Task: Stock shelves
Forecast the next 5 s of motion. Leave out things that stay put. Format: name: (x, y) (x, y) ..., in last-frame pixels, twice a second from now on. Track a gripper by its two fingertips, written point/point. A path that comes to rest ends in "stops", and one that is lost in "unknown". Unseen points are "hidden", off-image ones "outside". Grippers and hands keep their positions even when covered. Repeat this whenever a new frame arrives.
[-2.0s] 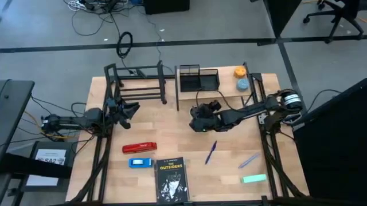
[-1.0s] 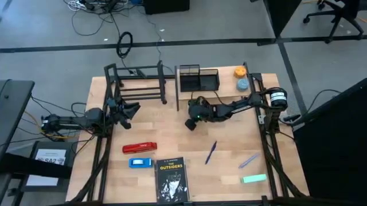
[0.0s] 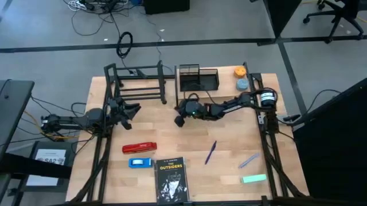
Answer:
blue round toy: (243, 85) (243, 84) (243, 80) (242, 78) stops
right gripper: (174, 109)/(181, 103) (176, 104)/(182, 99) (173, 109)/(178, 104) (177, 112)/(181, 107) (182, 115)/(183, 110) (210, 124)/(212, 118) (218, 150)/(218, 144) (210, 154)/(209, 151) (213, 151)/(213, 146) (213, 149)/(214, 143) (211, 147)/(211, 143)

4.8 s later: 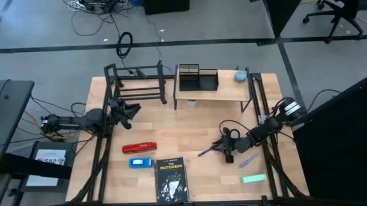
dark blue pen: (209, 150) (207, 146) (203, 134) (198, 120) hidden (198, 69) (196, 67) (194, 68) (192, 69) stops
right gripper: (212, 148)/(212, 144) (210, 146)/(210, 143) (207, 136)/(207, 134) (202, 104)/(203, 102) (199, 75)/(199, 73) (198, 70)/(198, 68) (197, 67)/(198, 65) (195, 67)/(196, 64) (196, 68)/(196, 62) (205, 78)/(206, 71) (222, 113)/(222, 105)

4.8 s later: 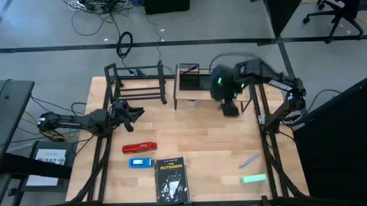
light purple pen: (248, 161) hidden hidden hidden hidden (237, 154) hidden (233, 155) (218, 160) (203, 165) (192, 169)
right gripper: (215, 95)/(216, 88) (232, 140)/(231, 132) (243, 166)/(242, 159) (245, 164)/(244, 160) (227, 156)/(226, 152) (222, 150)/(221, 146) (227, 159)/(227, 152) (224, 156)/(224, 150) (212, 160)/(213, 153) (201, 164)/(201, 155) (192, 167)/(192, 158)

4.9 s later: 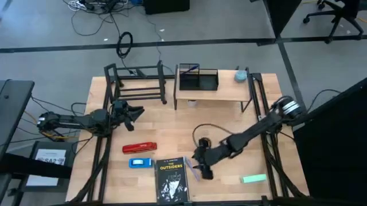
light purple pen: (192, 169) (192, 167) (193, 166) (199, 155) (199, 154) (197, 149) (193, 138) (189, 126) stops
left gripper: (144, 110)/(143, 106) (145, 111)/(144, 107) (146, 112)/(144, 108) (146, 113)/(144, 109) (146, 113)/(144, 109) (147, 115)/(146, 111) (151, 121)/(150, 117) (154, 127)/(153, 122) (174, 132)/(174, 125) (200, 137)/(198, 128) (199, 136)/(197, 129)
right gripper: (192, 167)/(192, 157) (193, 167)/(192, 159) (194, 167)/(193, 161) (193, 160)/(193, 153) (191, 157)/(191, 150) (190, 151)/(191, 146) (186, 140)/(187, 135) (183, 129)/(184, 124) (184, 128)/(185, 124) (187, 131)/(188, 128) (188, 130)/(189, 126)

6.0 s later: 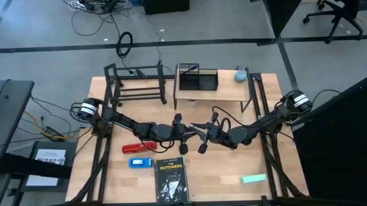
light purple pen: (193, 128) (196, 98) (199, 67) (195, 64) (195, 68) stops
left gripper: (197, 133)/(196, 130) (195, 132)/(193, 127) (193, 133)/(191, 126) (193, 133)/(191, 126) (193, 133)/(191, 126) (194, 136)/(192, 129) (195, 139)/(194, 133) (195, 144)/(194, 138) (193, 150)/(193, 143) (192, 156)/(192, 149) (192, 156)/(192, 149)
right gripper: (190, 127)/(191, 123) (194, 97)/(195, 93) (199, 61)/(201, 58) (196, 55)/(197, 52) (194, 57)/(198, 51) (201, 89)/(203, 82) (209, 129)/(210, 120) (220, 153)/(219, 144) (233, 167)/(230, 159) (245, 181)/(241, 173) (238, 178)/(234, 171)

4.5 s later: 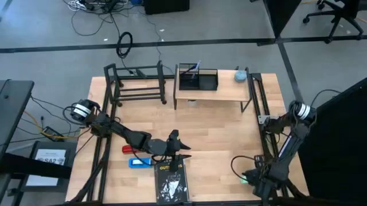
mint green stapler: (253, 179) hidden (232, 143) (224, 102) (225, 91) (226, 85) (227, 83) (224, 82) (221, 84) stops
right gripper: (245, 181)/(241, 173) (238, 178)/(234, 171) (228, 144)/(227, 136) (222, 103)/(226, 98) (222, 91)/(229, 89) (223, 85)/(230, 84) (224, 83)/(232, 82) (221, 83)/(229, 82) (218, 82)/(227, 81) (216, 94)/(224, 89) (206, 141)/(209, 132)

